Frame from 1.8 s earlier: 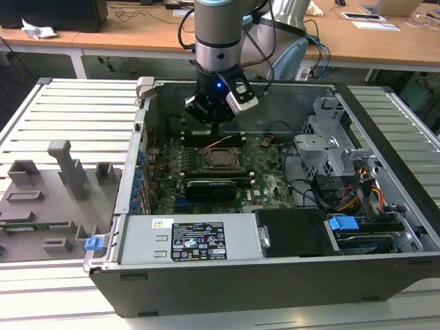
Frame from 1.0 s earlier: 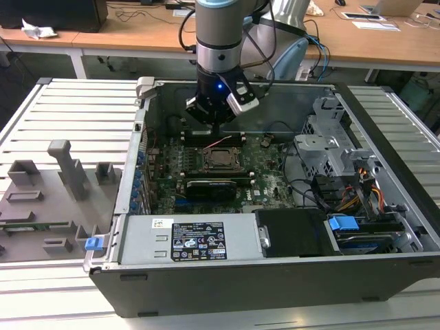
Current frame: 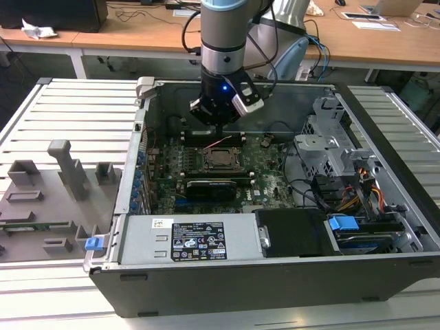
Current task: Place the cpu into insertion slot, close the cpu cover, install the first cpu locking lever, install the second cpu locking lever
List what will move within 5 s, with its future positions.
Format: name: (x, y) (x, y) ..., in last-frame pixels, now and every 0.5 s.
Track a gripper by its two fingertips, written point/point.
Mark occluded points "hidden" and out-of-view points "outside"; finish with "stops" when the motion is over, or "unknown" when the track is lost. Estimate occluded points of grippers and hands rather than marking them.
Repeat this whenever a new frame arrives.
gripper: (217, 137)/(217, 137) (221, 138)/(220, 138) (223, 139)/(222, 139) (225, 141)/(225, 141) (226, 144)/(225, 144) (226, 146)/(225, 146) (226, 147)/(225, 148) (226, 148)/(226, 148) (226, 148)/(226, 148) (226, 147)/(226, 147) (226, 144)/(226, 144)

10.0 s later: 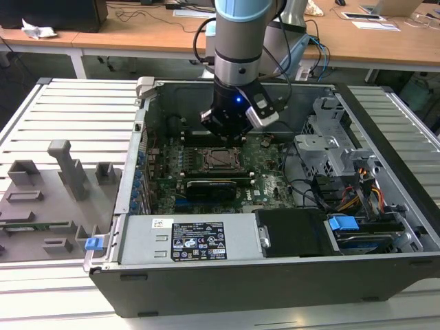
gripper: (229, 148)/(228, 148) (229, 150)/(229, 150) (229, 151)/(229, 151) (229, 152)/(229, 152) (229, 153)/(229, 153) (230, 154)/(229, 154) (230, 155)/(230, 155) (230, 157)/(230, 157) stops

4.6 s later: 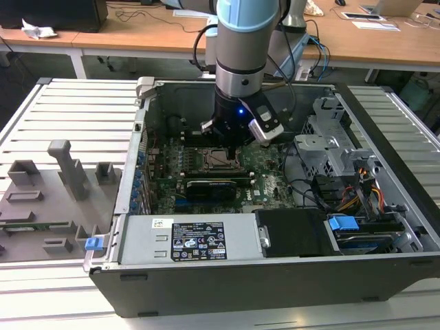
gripper: (231, 159)/(230, 159) (231, 160)/(230, 160) (231, 156)/(231, 156) (229, 161)/(229, 161) (215, 164)/(215, 164) (213, 168)/(213, 169) (209, 169)/(209, 169) (207, 169)/(206, 169) (205, 171)/(205, 171) stops

